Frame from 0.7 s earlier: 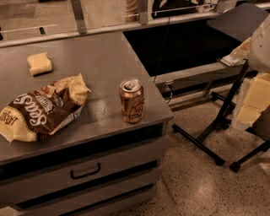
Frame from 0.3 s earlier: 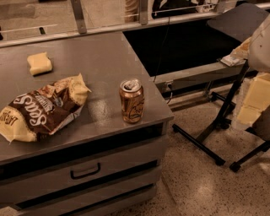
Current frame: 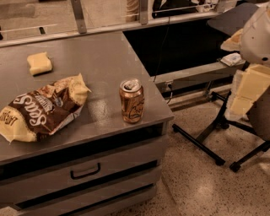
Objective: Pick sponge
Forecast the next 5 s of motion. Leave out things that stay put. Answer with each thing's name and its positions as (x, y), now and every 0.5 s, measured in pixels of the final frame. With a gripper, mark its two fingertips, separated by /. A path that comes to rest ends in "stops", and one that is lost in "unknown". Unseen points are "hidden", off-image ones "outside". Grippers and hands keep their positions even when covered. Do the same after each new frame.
robot gripper: (231, 118)/(222, 46) (198, 90)/(182, 28) (160, 69)/(143, 12) (123, 56)/(110, 2) (96, 58)/(94, 8) (79, 61)/(85, 15) (78, 59)/(85, 14) (74, 52)/(84, 11) (68, 46)/(82, 8) (63, 44)/(79, 7) (59, 49)/(76, 14)

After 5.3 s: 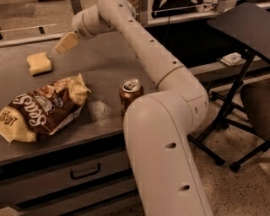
robot gripper: (54, 52)/(73, 18) (49, 55)/(71, 22) (49, 57)/(70, 25) (49, 59)/(69, 27) (49, 61)/(68, 30) (48, 66)/(66, 33) (47, 70)/(64, 37) (46, 74)/(63, 41) (46, 78)/(61, 45) (43, 74)/(55, 50) (42, 67)/(47, 57)

